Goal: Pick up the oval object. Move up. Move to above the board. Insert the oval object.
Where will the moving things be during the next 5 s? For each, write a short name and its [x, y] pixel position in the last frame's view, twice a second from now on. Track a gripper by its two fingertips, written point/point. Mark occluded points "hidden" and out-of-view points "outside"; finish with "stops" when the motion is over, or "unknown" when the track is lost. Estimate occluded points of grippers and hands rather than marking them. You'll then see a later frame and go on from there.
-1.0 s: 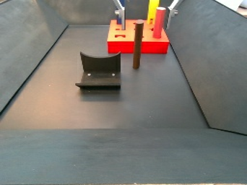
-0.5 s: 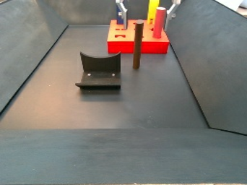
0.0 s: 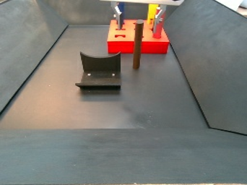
brown oval peg: [138, 44] [138, 44] [142, 45] [143, 45] [144, 43] [144, 33] [142, 23] [140, 14] [141, 5] [142, 0] hidden
gripper: [122, 29]/[152, 32] [130, 34]/[157, 36] [129, 35]/[156, 37] [137, 35]/[150, 36] [138, 34]/[150, 35] [139, 24]/[151, 25] [137, 4]/[151, 5] outside outside outside outside

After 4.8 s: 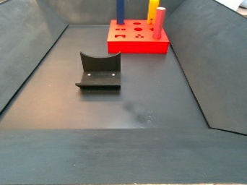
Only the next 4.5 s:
brown oval peg: hidden hidden [140, 5] [143, 7] [141, 8] [139, 9] [136, 9] [137, 11] [138, 12] [138, 12]
gripper: outside outside outside outside outside outside outside outside outside outside/[139, 0]

